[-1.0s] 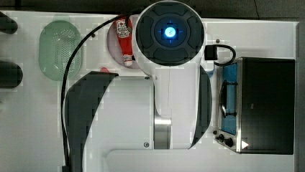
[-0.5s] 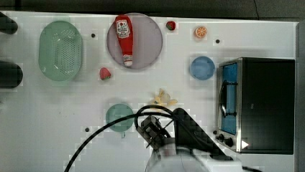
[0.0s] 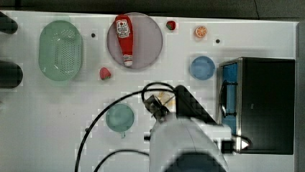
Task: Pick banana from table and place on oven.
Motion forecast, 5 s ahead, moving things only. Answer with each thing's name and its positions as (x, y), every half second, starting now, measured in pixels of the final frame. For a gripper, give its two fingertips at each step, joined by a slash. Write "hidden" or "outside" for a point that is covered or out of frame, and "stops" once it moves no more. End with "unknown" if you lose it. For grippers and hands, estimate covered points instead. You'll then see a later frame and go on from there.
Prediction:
peeled yellow toy banana: (163, 100) hidden hidden hidden (163, 97) (162, 91) (167, 87) (186, 76) (205, 64) (251, 81) (281, 89)
gripper: (180, 130)/(158, 104) (171, 114)/(155, 95) (170, 113)/(156, 97) (166, 111)/(153, 97) (163, 117)/(153, 106) (159, 104)/(154, 98) (164, 103)/(157, 96) (168, 100)/(160, 90) (195, 90)/(187, 79) (246, 107)/(239, 96) (281, 113)/(274, 106)

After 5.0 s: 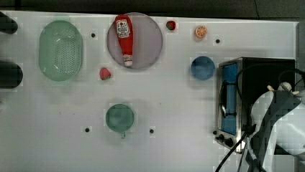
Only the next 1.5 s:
peeled yellow toy banana: (283, 90) (280, 92) hidden (271, 94)
gripper: (282, 114)/(274, 107) (280, 116)/(267, 104) (283, 112)/(261, 95) (300, 103)/(272, 84)

